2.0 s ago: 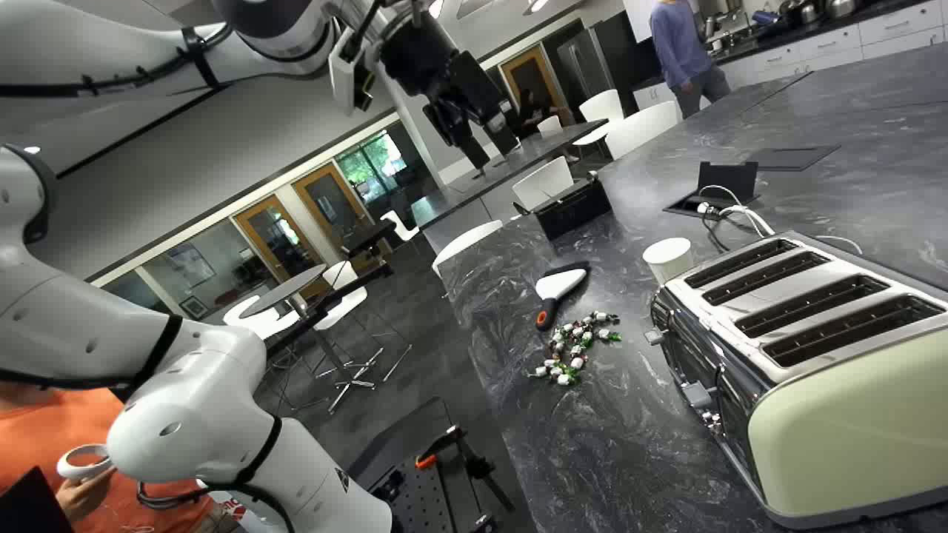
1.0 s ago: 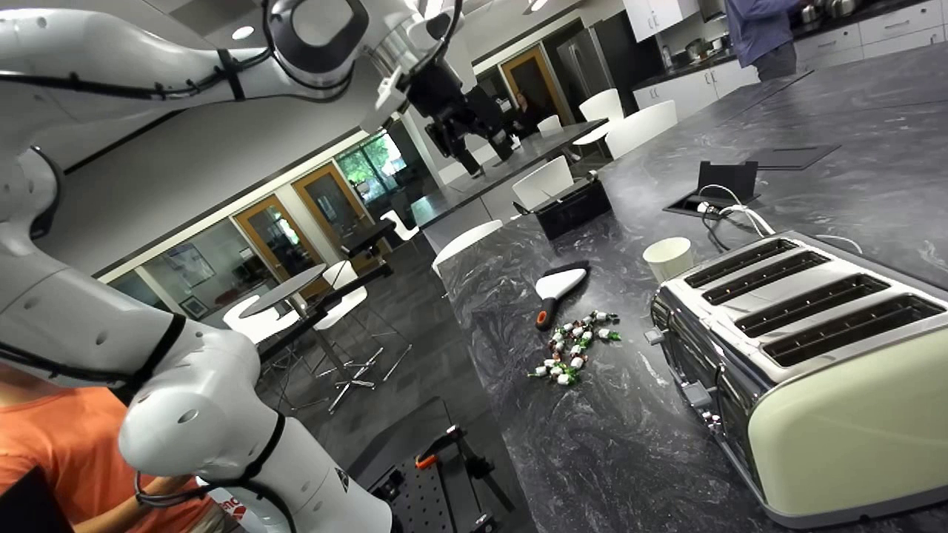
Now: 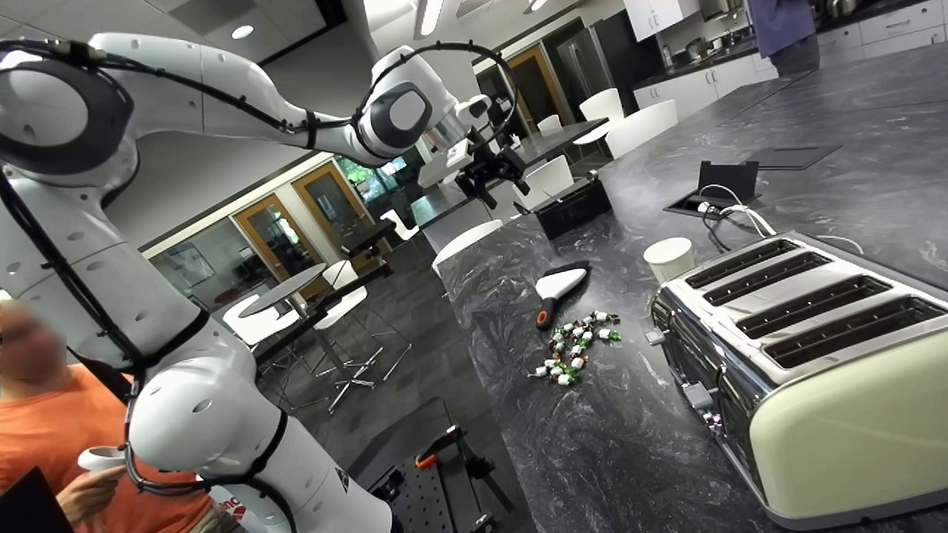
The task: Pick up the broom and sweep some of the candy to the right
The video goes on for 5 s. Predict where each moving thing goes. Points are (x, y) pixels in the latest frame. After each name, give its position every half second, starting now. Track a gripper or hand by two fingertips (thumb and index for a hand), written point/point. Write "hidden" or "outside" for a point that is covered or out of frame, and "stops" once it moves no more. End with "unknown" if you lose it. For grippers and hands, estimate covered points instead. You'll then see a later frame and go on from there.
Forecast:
operator's hand: (99, 463)/(126, 469) (110, 489)/(136, 491) (117, 499)/(141, 505) (134, 503)/(156, 512) (143, 506)/(165, 515) (148, 505)/(170, 514) (146, 507)/(169, 518) (133, 514)/(157, 526) (133, 515)/(156, 526) (125, 507)/(149, 517) (98, 471)/(121, 480)
gripper: (527, 192)/(496, 205) (536, 225)/(506, 238) (536, 267)/(505, 275) (540, 291)/(509, 296) (548, 299)/(517, 303) (556, 303)/(525, 307) (557, 305)/(527, 309) (557, 308)/(527, 311) (559, 309)/(529, 311) (556, 313)/(540, 315) (551, 305)/(538, 307)

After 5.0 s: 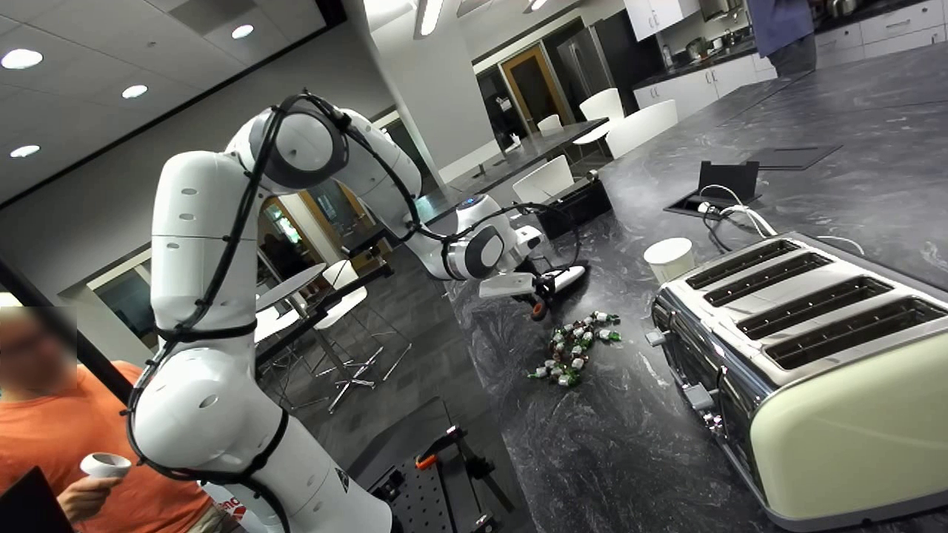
small white and black hand broom: (558, 286) (548, 255) (545, 253) (545, 262) (559, 265) (574, 268) (583, 278) (582, 295) (569, 311) (557, 327) (544, 342)
pile of wrapped candies: (575, 348) (575, 348) (575, 348) (575, 348) (575, 348) (575, 348) (575, 348) (575, 348) (575, 349) (572, 354) (566, 365)
operator's hand: (98, 471)/(121, 480) (79, 466)/(106, 477) (92, 455)/(118, 463) (156, 463)/(182, 469) (162, 470)/(189, 475) (165, 477)/(191, 480) (158, 481)/(184, 485) (118, 490)/(144, 493) (91, 498)/(118, 502) (78, 508)/(102, 515) (67, 513)/(90, 523)
gripper: (551, 305)/(538, 307) (538, 267)/(525, 270) (521, 247)/(508, 251) (521, 251)/(507, 255) (530, 252)/(517, 255) (549, 255)/(536, 258) (558, 267)/(544, 270) (558, 290)/(544, 291) (539, 309)/(526, 308) (524, 326)/(511, 324) (513, 346)/(500, 342)

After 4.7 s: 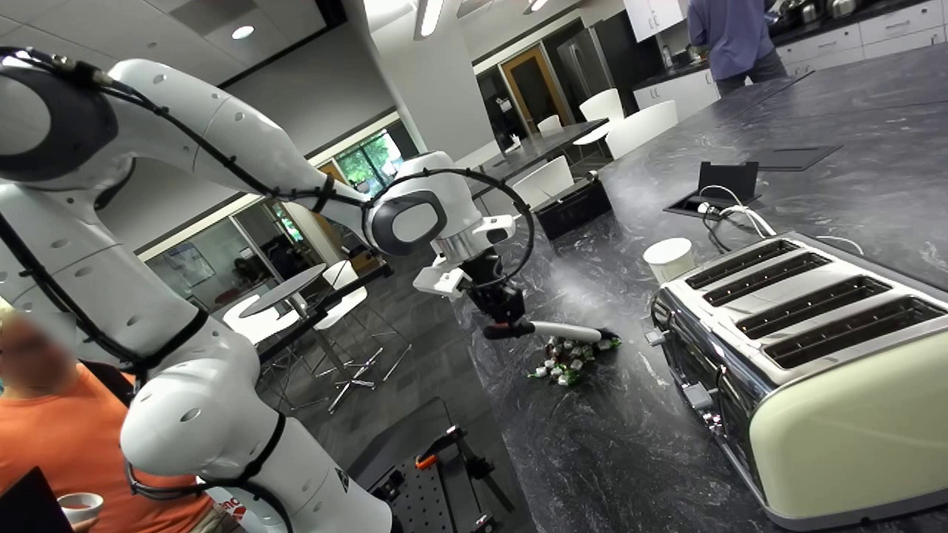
small white and black hand broom: (554, 332) (539, 348) (529, 355) (536, 333) (544, 307) (552, 284) (565, 275) (579, 281) (582, 292) stops
pile of wrapped candies: (570, 357) (563, 369) (559, 377) stops
operator's hand: (74, 511)/(98, 520) (63, 514)/(86, 525) (65, 511)/(87, 524) (104, 495)/(128, 506) (146, 479)/(173, 487) (185, 472)/(212, 478) (200, 482)/(225, 491) (193, 489)/(216, 499) (190, 485)/(214, 494) (155, 464)/(181, 468) (96, 443)/(123, 441)
gripper: (520, 333)/(508, 330) (507, 352)/(495, 348) (493, 358)/(481, 354) (507, 333)/(495, 330) (514, 307)/(502, 306) (523, 269)/(511, 270) (543, 268)/(530, 270) (564, 291)/(550, 293) (569, 312)/(555, 314) (574, 301)/(547, 305) (534, 271)/(501, 278)

